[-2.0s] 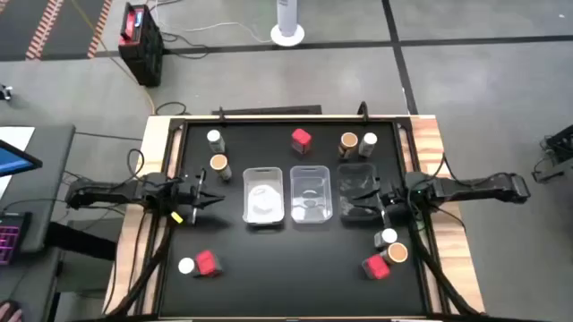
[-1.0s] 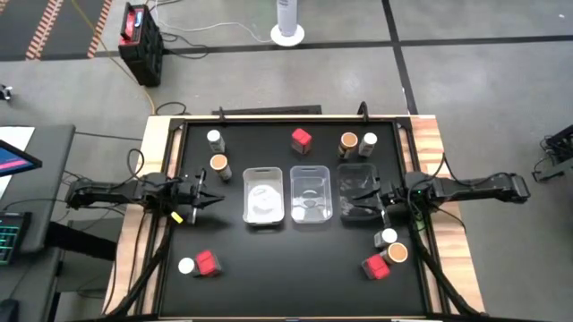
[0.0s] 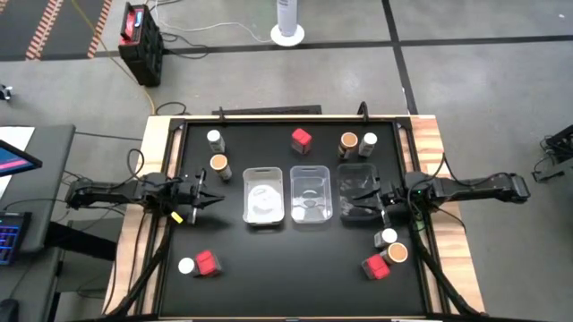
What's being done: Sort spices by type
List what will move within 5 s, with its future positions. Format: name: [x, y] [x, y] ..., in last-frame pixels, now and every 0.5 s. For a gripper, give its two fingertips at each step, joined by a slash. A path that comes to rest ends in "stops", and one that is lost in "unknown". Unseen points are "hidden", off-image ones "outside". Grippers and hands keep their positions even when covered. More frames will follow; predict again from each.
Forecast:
robot's right gripper: [354, 206]/[352, 199] [354, 206]/[352, 199] [354, 206]/[352, 199] [354, 206]/[352, 199] [355, 198]/[354, 191] [360, 167]/[362, 161] [363, 144]/[367, 139] [357, 138]/[367, 129] [343, 132]/[356, 121] stops

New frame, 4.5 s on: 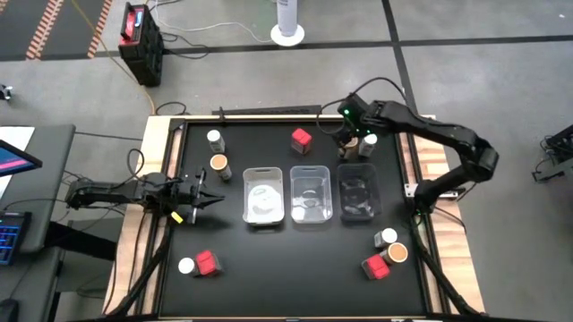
robot's right gripper: [341, 133]/[356, 125] [341, 130]/[356, 123] [339, 131]/[358, 123] [338, 135]/[357, 127] [339, 140]/[357, 131] [340, 142]/[359, 135] [342, 142]/[359, 137] [343, 145]/[360, 140] [340, 142]/[356, 136] [340, 139]/[354, 130] [342, 137]/[356, 126]

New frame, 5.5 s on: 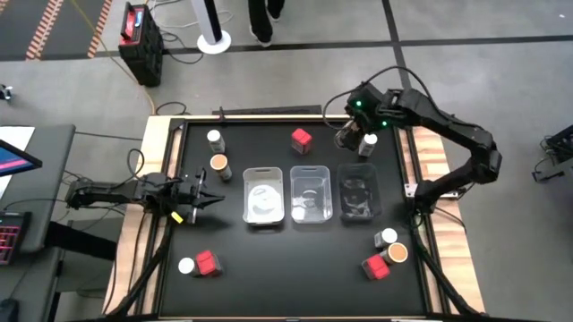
orange-lidded spice jar: [346, 137] [341, 139] [354, 149] [364, 159] [366, 166] [364, 172] [362, 179] [362, 181] stops
robot's right gripper: [343, 136]/[356, 124] [339, 142]/[349, 127] [355, 154]/[363, 138] [363, 164]/[370, 147] [370, 173]/[377, 158] [364, 180]/[370, 165] stops

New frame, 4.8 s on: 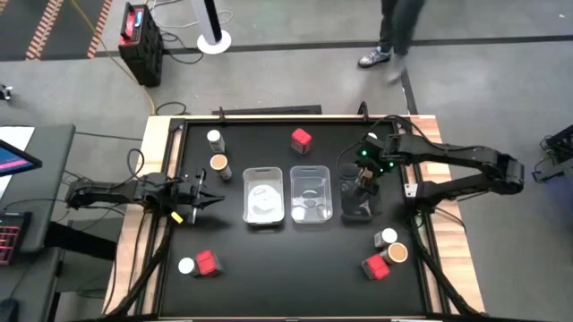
robot's left gripper: [226, 201]/[226, 201] [226, 201]/[226, 201] [226, 201]/[226, 201] [226, 201]/[226, 201] [226, 201]/[226, 201] [226, 200]/[226, 200] [225, 182]/[225, 182] [224, 179]/[225, 184] [223, 173]/[225, 183] [220, 166]/[225, 180] [203, 143]/[214, 154]
robot's right gripper: [361, 184]/[368, 166] [358, 178]/[366, 160] [354, 171]/[363, 154] [349, 160]/[359, 144] [334, 169]/[344, 153] [329, 167]/[339, 152] [324, 169]/[334, 153] [321, 167]/[331, 151] stops

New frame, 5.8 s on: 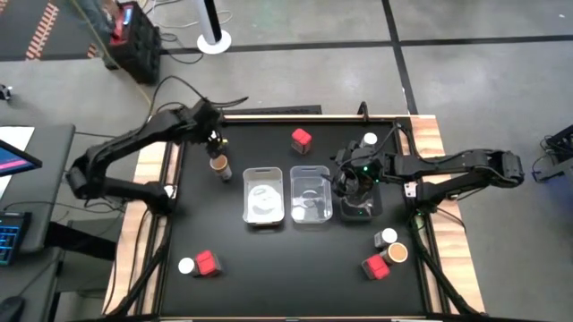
white-lidded spice jar: [216, 141] [216, 141] [216, 141] [216, 141] [216, 141] [217, 138] [220, 134] [225, 135] [228, 135] [247, 131] [270, 149]
robot's left gripper: [208, 129]/[218, 140] [208, 127]/[219, 137] [208, 126]/[218, 135] [212, 132]/[221, 141] [212, 133]/[220, 140] [213, 128]/[220, 135] [216, 123]/[224, 130] [221, 126]/[228, 133] [224, 125]/[231, 132] [245, 124]/[251, 133] [267, 142]/[272, 154]
robot's right gripper: [320, 175]/[328, 157] [320, 175]/[328, 157] [320, 175]/[328, 157] [320, 175]/[328, 157] [320, 175]/[328, 157] [320, 175]/[328, 157] [320, 175]/[328, 157] [320, 175]/[328, 157] [320, 172]/[328, 155] [317, 163]/[327, 144] [315, 172]/[324, 151]

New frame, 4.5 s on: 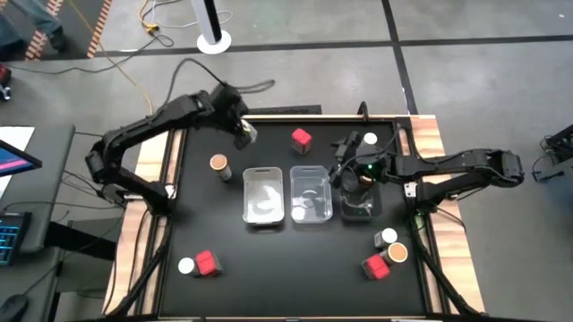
white-lidded spice jar: [247, 131] [270, 149] [274, 149] [278, 142] [280, 142] [282, 142] [283, 142] [285, 142] [286, 142] [286, 140] [285, 138]
robot's left gripper: [245, 124]/[251, 133] [267, 142]/[272, 154] [270, 139]/[278, 148] [270, 133]/[280, 139] [272, 135]/[282, 137] [272, 138]/[282, 139] [273, 139]/[282, 141] [274, 139]/[283, 141] [274, 142]/[283, 144] [273, 144]/[283, 146] [274, 150]/[283, 153]
robot's right gripper: [317, 163]/[327, 144] [315, 172]/[324, 151] [306, 173]/[315, 153] [280, 162]/[294, 147] [272, 158]/[288, 144] [276, 153]/[288, 143] [278, 152]/[286, 145] [276, 155]/[288, 143] [277, 158]/[289, 145] [280, 156]/[292, 145] [282, 152]/[294, 141]

